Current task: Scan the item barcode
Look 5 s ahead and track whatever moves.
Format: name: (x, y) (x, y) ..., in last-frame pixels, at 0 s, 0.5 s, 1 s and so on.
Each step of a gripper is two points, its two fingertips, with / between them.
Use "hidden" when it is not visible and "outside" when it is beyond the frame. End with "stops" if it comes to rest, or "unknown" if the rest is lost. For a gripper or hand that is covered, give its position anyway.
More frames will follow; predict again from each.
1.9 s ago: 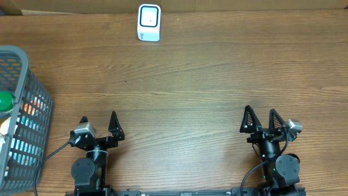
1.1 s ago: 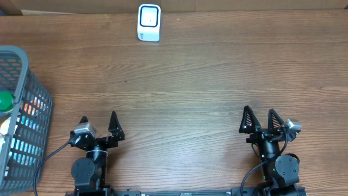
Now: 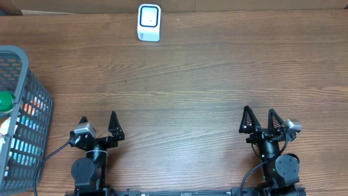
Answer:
jar with green lid: (5, 102) (5, 102) (5, 102) hidden (5, 102) (5, 102) (5, 102) (5, 102) hidden hidden (86, 58)
robot's left gripper: (87, 117)/(113, 112) (89, 115)/(117, 112) (75, 87)/(108, 82) (50, 58)/(87, 48) outside outside outside/(4, 95) outside/(16, 90) (2, 107)/(16, 96) outside (47, 58)/(61, 45)

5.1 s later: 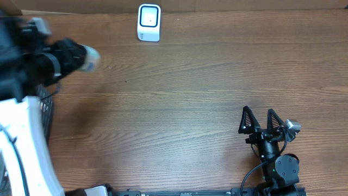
jar with green lid: (86, 58) (129, 74) (167, 88) (190, 97) stops
robot's left gripper: (71, 63)/(87, 52) (144, 78)/(161, 76) (178, 91)/(194, 93) (165, 73)/(191, 73) (76, 54)/(108, 40) outside/(6, 47) outside (15, 137)/(27, 117) (24, 139)/(32, 126) (26, 134)/(29, 129) (11, 120)/(11, 119)

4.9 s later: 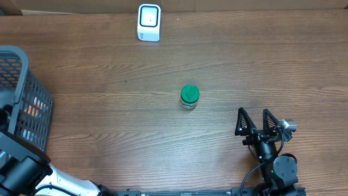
small teal tissue pack: hidden hidden (70, 60) (140, 89) (153, 103) stops
robot's left gripper: (23, 130)/(23, 130) outside (69, 62)/(70, 61) (141, 86)/(141, 86) (144, 103)/(163, 99) (112, 55)/(139, 48) outside/(10, 40) outside outside/(12, 85) (5, 113)/(19, 91) (10, 114)/(25, 94)

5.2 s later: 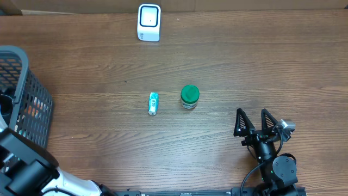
small teal tissue pack: (153, 103) (153, 103) (153, 103) (153, 103) (153, 103) (153, 103) (153, 103) (153, 103) (159, 104) (165, 106) (165, 106)
small orange tissue pack: (33, 107) (33, 107) (26, 100) (5, 79) (29, 62) (98, 71) (124, 88) (132, 99) (139, 103) (145, 104) (145, 104)
robot's left gripper: (19, 116)/(31, 100) (35, 119)/(40, 111) (37, 117)/(37, 117) (1, 93)/(1, 92) (6, 74)/(6, 74) (100, 77)/(100, 77) (121, 99)/(121, 99) (126, 109)/(126, 109) (134, 111)/(144, 103) (98, 69)/(114, 60) outside

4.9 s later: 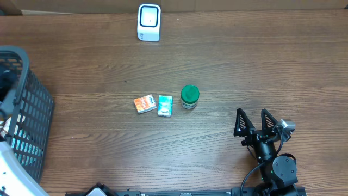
teal wipes pouch: (23, 147) (23, 147) (23, 147) (23, 147) hidden hidden (112, 84) (126, 109) stops
robot's left gripper: outside/(4, 65) outside/(1, 108) (21, 158)/(32, 135) (25, 147)/(26, 146) outside (37, 47)/(37, 47) (119, 88)/(119, 88) (120, 107)/(131, 104) (74, 55)/(91, 47) outside outside

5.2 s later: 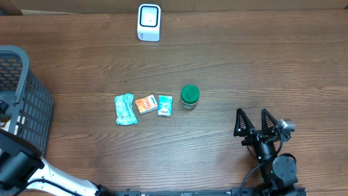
beige and brown snack bag: (5, 131) hidden hidden hidden (108, 58) (158, 86) (153, 95) (152, 104) stops
robot's left gripper: outside/(4, 113) (12, 127)/(13, 126) outside outside (137, 56)/(138, 56) (171, 83)/(172, 83) (158, 80)/(159, 79) (145, 90)/(164, 72) (101, 70)/(126, 57) (73, 73)/(101, 63) (73, 66)/(101, 61)

